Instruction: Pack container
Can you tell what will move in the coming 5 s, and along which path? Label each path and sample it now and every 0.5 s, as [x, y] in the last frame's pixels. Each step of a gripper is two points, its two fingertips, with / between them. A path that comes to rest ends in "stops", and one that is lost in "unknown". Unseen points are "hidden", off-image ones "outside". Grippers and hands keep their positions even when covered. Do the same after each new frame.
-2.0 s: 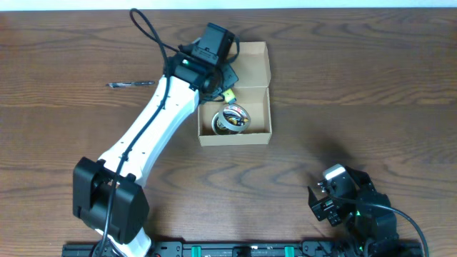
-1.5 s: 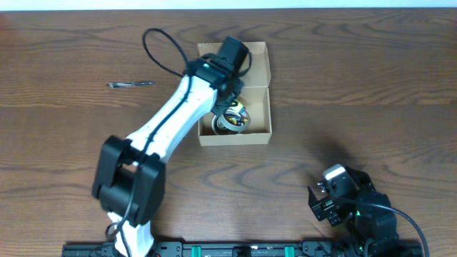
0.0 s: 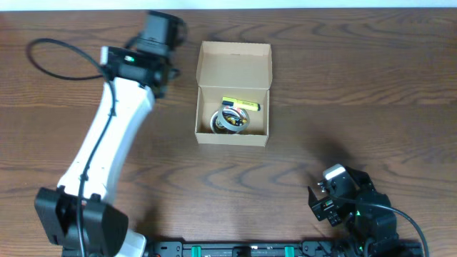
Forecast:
black pen: [131, 84] [131, 84] [131, 84] [131, 84] [131, 85] [130, 84] [154, 60] [200, 57] [228, 86] [233, 106] [231, 112]
robot's left gripper: [142, 82]/[145, 44] [103, 72]/[114, 41] [117, 92]/[128, 67] [128, 97]/[136, 79] [133, 92]/[137, 84] [135, 88]/[135, 87] [142, 44]/[143, 42] [210, 59]/[211, 58] [235, 92]/[236, 91] [234, 112]/[235, 111] [231, 119]/[237, 108]

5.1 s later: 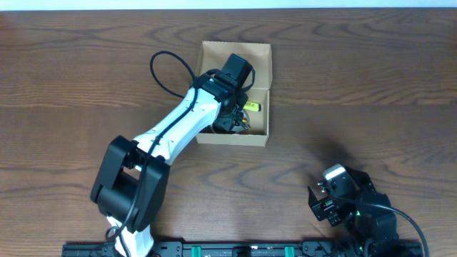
robot's left gripper: [229, 120]/[238, 103] [160, 105]/[177, 71] [83, 133]/[99, 93] [74, 134]/[92, 94] [74, 133]/[92, 93] [80, 93]/[105, 56] [89, 94]/[116, 60] [119, 36]/[119, 35] [137, 46]/[137, 45] [176, 54]/[176, 54] [191, 62]/[191, 61]
robot's right gripper: [310, 187]/[344, 168] [310, 187]/[344, 168] [310, 187]/[344, 168] [310, 187]/[344, 168] [307, 177]/[343, 158] [292, 111]/[327, 88] [270, 96]/[299, 77] [296, 82]/[296, 82] [310, 67]/[310, 67] [285, 77]/[285, 77] [281, 73]/[281, 73]

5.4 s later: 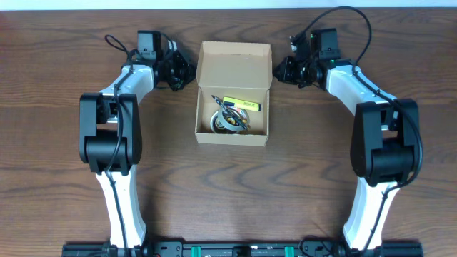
cardboard box with hinged lid: [233, 94] [234, 90] [236, 86] [230, 94] [224, 107] [223, 111] [222, 115] stops
robot's left gripper: [202, 69]/[202, 68] [209, 66]/[209, 66] [209, 61]/[209, 61] [200, 65]/[200, 65] [195, 67]/[195, 67] [181, 64]/[181, 64] [165, 59]/[165, 59] [163, 59]/[164, 59] [163, 59]/[163, 59] [136, 47]/[171, 37] [126, 63]/[166, 60]
robot's right gripper: [273, 70]/[273, 70] [266, 59]/[266, 59] [263, 55]/[263, 55] [256, 56]/[256, 56] [254, 54]/[254, 54] [231, 84]/[231, 84] [226, 116]/[226, 116] [225, 124]/[225, 124] [222, 123]/[222, 123] [223, 106]/[254, 85] [266, 113]/[299, 87]

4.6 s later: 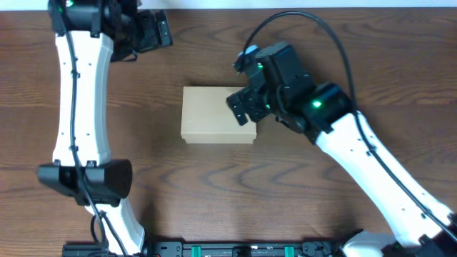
robot's left gripper: [134, 49]/[171, 39] [120, 63]/[163, 62] [104, 150]/[151, 153] [125, 178]/[163, 180] [129, 159]/[166, 163] [122, 168]/[158, 171] [128, 170]/[163, 176] stops
robot's right gripper: [229, 102]/[261, 81] [276, 124]/[310, 98] [298, 156]/[334, 129] [298, 159]/[334, 132] [298, 159]/[333, 132] [298, 159]/[333, 132] [298, 159]/[333, 132] [298, 159]/[333, 132] [307, 167]/[344, 148] [307, 175]/[342, 164] [308, 176]/[343, 166]

